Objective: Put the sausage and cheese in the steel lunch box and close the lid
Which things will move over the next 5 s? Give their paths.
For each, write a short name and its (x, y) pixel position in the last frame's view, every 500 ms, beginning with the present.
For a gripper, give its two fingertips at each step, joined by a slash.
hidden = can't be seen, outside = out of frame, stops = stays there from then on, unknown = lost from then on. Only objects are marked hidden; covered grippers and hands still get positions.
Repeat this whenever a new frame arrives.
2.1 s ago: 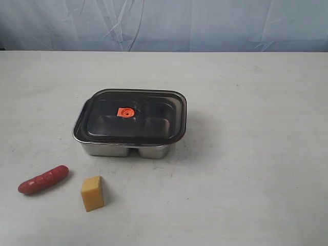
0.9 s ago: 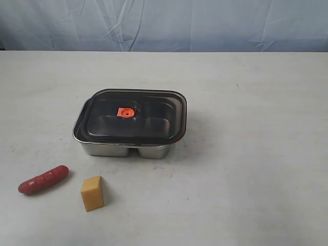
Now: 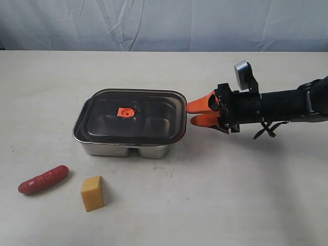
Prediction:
transparent lid with orange valve: (134, 116) (130, 114) (141, 103) (212, 83) (264, 79) (243, 134) (214, 178) (209, 187) stops
robot's right gripper: (186, 108)/(194, 120) (170, 112)/(175, 118) (178, 92)/(180, 96) (221, 23)/(227, 21) (284, 68)/(288, 59) (236, 162)/(237, 151) (200, 220)/(203, 206) (142, 212)/(160, 188) (124, 138)/(124, 138) (241, 81)/(241, 81) (261, 111)/(261, 111)

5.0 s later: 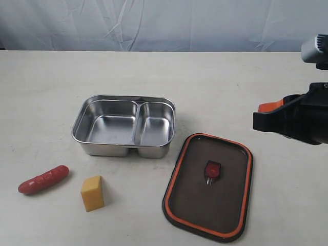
red sausage: (44, 180) (44, 181) (44, 181) (45, 182) (62, 144) (79, 105) (115, 131) stops
yellow cheese wedge: (93, 194) (93, 194) (93, 194) (93, 194) (93, 194) (93, 194) (93, 194) (93, 194) (93, 194) (93, 194) (113, 172)
robot's left gripper: outside (22, 149)/(37, 164) (36, 165)/(47, 183) (45, 183)/(52, 195) (48, 156)/(55, 168) (79, 105)/(89, 114) (102, 103)/(114, 114) (93, 150)/(94, 150) (77, 179)/(109, 174) (82, 204)/(109, 200) (90, 199)/(111, 198)
robot's right gripper: (261, 111)/(261, 111) (269, 121)/(269, 121) (288, 142)/(288, 142) (288, 143)/(288, 143) (288, 143)/(288, 143) (288, 143)/(288, 143) (287, 146)/(287, 146) (287, 147)/(287, 147) (284, 153)/(284, 153) stops

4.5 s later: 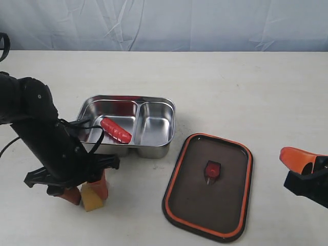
transparent lid with orange valve: (209, 187) (209, 187) (209, 187) (209, 187) (209, 187) (209, 187) (211, 188) (218, 193) (224, 184) (223, 132) (194, 113)
yellow cheese wedge: (93, 194) (113, 172) (133, 149) (150, 132) (155, 133) (158, 134) stops
robot's left gripper: (82, 204)/(109, 200) (90, 199)/(111, 198) (140, 105)/(157, 108) (142, 113)/(165, 122) (151, 96)/(151, 96) (119, 101)/(119, 101) (110, 117)/(110, 117) (110, 115)/(111, 115) (115, 130)/(117, 131) (145, 104)/(168, 106) (145, 97)/(168, 100)
robot's right gripper: (284, 154)/(284, 154) (284, 154)/(284, 154) (284, 154)/(284, 154) (284, 155)/(284, 155) (264, 137)/(264, 137) (272, 150)/(280, 150) (241, 165)/(262, 164) (239, 180)/(254, 179) (253, 175)/(259, 175) (252, 111)/(259, 111) (225, 97)/(231, 97)

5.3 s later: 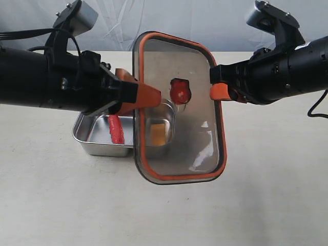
transparent lid with orange valve: (179, 109) (155, 80) (123, 55) (127, 74) (130, 96) (130, 116) (128, 122) (126, 128) (128, 128) (131, 125) (132, 123)
robot's left gripper: (148, 96)/(163, 97) (135, 77)/(141, 80) (97, 46)/(101, 56) (101, 67)/(103, 76) (114, 94)/(114, 103) (116, 119)/(115, 128) (119, 135)/(117, 144) (123, 143)/(120, 166) (132, 136)/(130, 160) (143, 123)/(142, 147) (140, 133)/(138, 156)
robot's right gripper: (212, 93)/(218, 94) (207, 85)/(222, 85) (224, 34)/(254, 31) (223, 39)/(252, 35) (223, 42)/(252, 38) (222, 46)/(251, 40) (220, 53)/(248, 47) (219, 55)/(247, 49) (218, 58)/(246, 52) (216, 66)/(243, 60) (215, 69)/(242, 63)

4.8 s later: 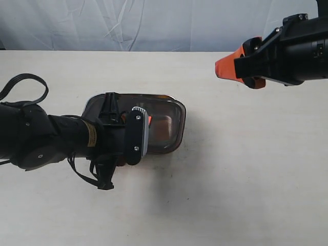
robot's left gripper: (140, 133)/(138, 156) (139, 133)/(138, 156) (131, 137)/(129, 160) (123, 139)/(121, 163) (127, 129)/(127, 153) (127, 126)/(127, 151) (121, 117)/(121, 142) (78, 86)/(78, 86) (41, 91)/(41, 91) stops
robot's right gripper: (215, 69)/(242, 62) (215, 70)/(242, 64) (215, 72)/(241, 66) (214, 74)/(241, 68) (215, 76)/(242, 69) (215, 78)/(242, 71) (221, 83)/(240, 79) (225, 138)/(225, 138) (197, 156)/(197, 156) (195, 154)/(195, 154) (191, 145)/(191, 145)

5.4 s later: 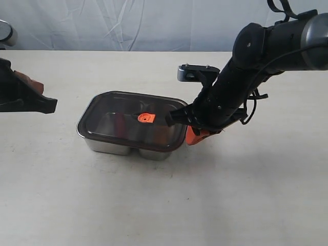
robot's left gripper: (42, 89)/(42, 89) (42, 89)/(43, 90) (42, 89)/(43, 90) (42, 89)/(43, 90) (42, 89)/(43, 90) (42, 89)/(43, 90) (60, 105)/(60, 105) (82, 100)/(82, 101) (101, 123)/(101, 123) (101, 120)/(101, 120) (52, 40)/(52, 40)
robot's right gripper: (189, 141)/(189, 141) (187, 136)/(187, 136) (186, 130)/(186, 130) (189, 127)/(189, 127) (186, 137)/(186, 137) (183, 132)/(183, 132) (190, 98)/(190, 98) (171, 109)/(171, 109) (168, 122)/(168, 122) (166, 121)/(166, 121) (185, 61)/(185, 61)

